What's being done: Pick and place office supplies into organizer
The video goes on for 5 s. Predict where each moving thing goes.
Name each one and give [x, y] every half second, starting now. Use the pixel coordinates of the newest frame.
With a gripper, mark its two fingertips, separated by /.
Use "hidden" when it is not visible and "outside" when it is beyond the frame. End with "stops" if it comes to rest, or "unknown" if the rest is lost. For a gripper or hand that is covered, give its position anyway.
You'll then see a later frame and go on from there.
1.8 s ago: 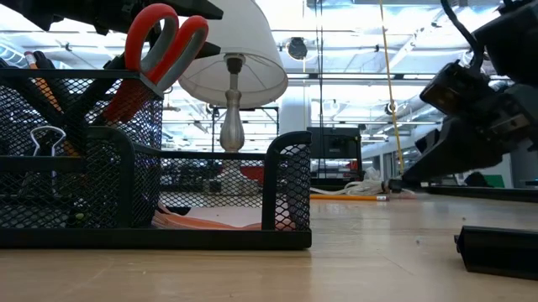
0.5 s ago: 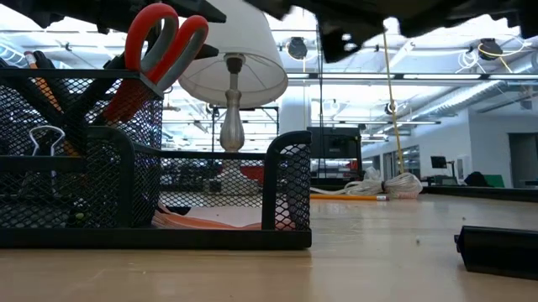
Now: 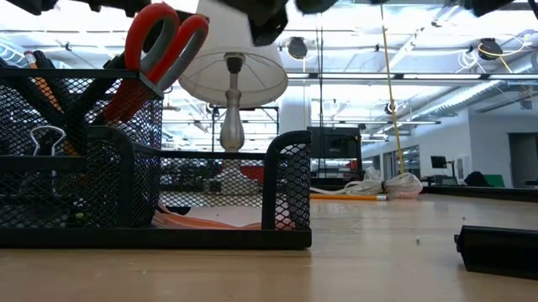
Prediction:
black binder clip: hidden [61, 33] [42, 108] [46, 148] [44, 191] stops
robot's left gripper: [211, 20]/outside [197, 0]/outside [196, 4]/outside outside outside [189, 12]/outside [189, 13]/outside [190, 13]/outside [192, 16]/outside stops
robot's right gripper: outside [113, 28]/[113, 28] [91, 91]/[91, 91] [117, 110]/[117, 110] [107, 96]/[107, 96] outside outside [364, 132]/[365, 127] [376, 161]/[378, 160] [376, 188]/[379, 187] [379, 209]/[381, 207]

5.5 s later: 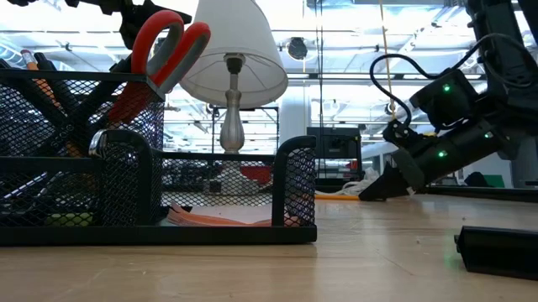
orange pencil: [338, 197] [333, 167] [327, 105] [324, 62] [307, 38] [290, 13] [289, 19] [289, 18] [293, 13] hidden hidden
robot's left gripper: [193, 18]/outside [193, 21]/outside [192, 27]/outside [195, 29]/outside [232, 14]/outside [243, 10]/outside [246, 7]/outside outside outside outside outside
robot's right gripper: [377, 209]/[377, 209] [361, 175]/[361, 175] [362, 103]/[361, 103] [357, 56]/[357, 57] [327, 21]/[327, 22] [324, 29]/[324, 30] [323, 36]/[323, 37] [323, 34]/[323, 35] [327, 16]/[324, 27] outside/[339, 0] outside/[339, 8]

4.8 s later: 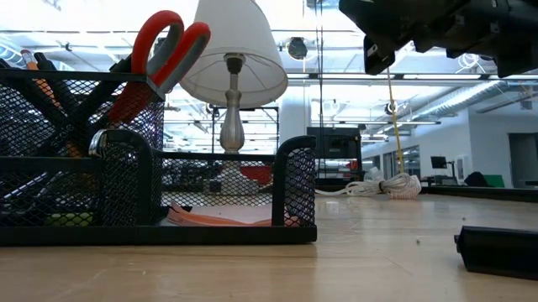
orange pencil: hidden hidden hidden [82, 3] [68, 46] [91, 94] [52, 92] stops
large black binder clip: [504, 252] [504, 252] [504, 252] [504, 252] [504, 252] [504, 252] [504, 252] [504, 252] [504, 252] [500, 251] [478, 248]
robot's left gripper: outside outside outside outside outside [86, 48]/[80, 42] [131, 52]/[116, 31] outside [208, 8]/outside [206, 4]/outside outside
robot's right gripper: outside/[340, 3] [348, 20]/[340, 32] [344, 51]/[339, 60] [344, 51]/[339, 60] [344, 51]/[339, 60] [344, 59]/[340, 68] [348, 70]/[342, 79] [447, 83]/[401, 111] outside/[468, 154] outside/[471, 215] [484, 242]/[438, 212]

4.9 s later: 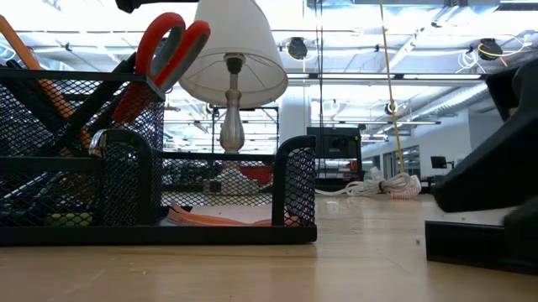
black binder clip: [44, 191] [44, 191] [44, 191] [44, 191] [44, 191] [44, 191] [44, 191] [44, 191] [44, 191] hidden [66, 193]
orange pencil: [52, 92] [52, 92] [52, 92] [52, 92] [52, 92] [52, 92] [52, 92] [52, 92] [52, 92] hidden [69, 99]
large black binder clip: [483, 247] [461, 252] [447, 249] [449, 193] [350, 95] [113, 300] [113, 300] [113, 300] [113, 300] hidden [118, 300]
black mesh organizer: [144, 167] [144, 167] [144, 167] [144, 167] [144, 167] [144, 167] [144, 167] [144, 167] [144, 167] hidden [161, 167]
red-handled scissors: [145, 89] [145, 89] [145, 89] [145, 89] [145, 89] [145, 89] [145, 89] [145, 89] hidden hidden [155, 94]
robot's right gripper: [504, 222]/[444, 195] [445, 299]/[428, 279] [468, 236]/[465, 235] [420, 152]/[419, 152] outside outside outside outside/[181, 72] [187, 130]/[175, 155] outside/[119, 244] outside

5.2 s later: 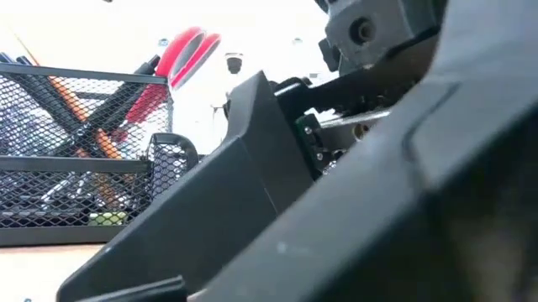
large black binder clip: [118, 300] [46, 294] [35, 292] [23, 291] stops
robot's right gripper: outside outside [101, 264]/[101, 264] [56, 117]/[59, 119] outside/[68, 107] outside/[64, 116] outside outside outside [427, 41]/[429, 46] [425, 68]/[426, 72]

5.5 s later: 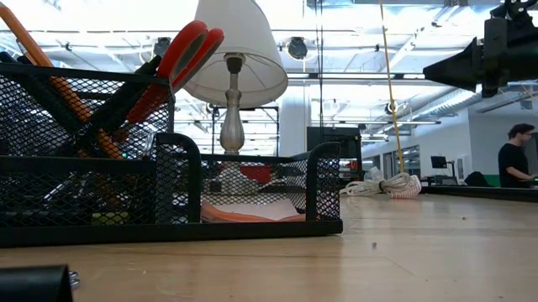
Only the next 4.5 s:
large black binder clip: [21, 290] [21, 290] [21, 290] hidden hidden [19, 288] [13, 260] [13, 80] hidden [19, 106]
robot's left gripper: outside [249, 4]/outside [208, 231]/outside [181, 251]/outside [57, 291]/outside [53, 291]/outside [30, 247]/outside outside outside [60, 112]/outside

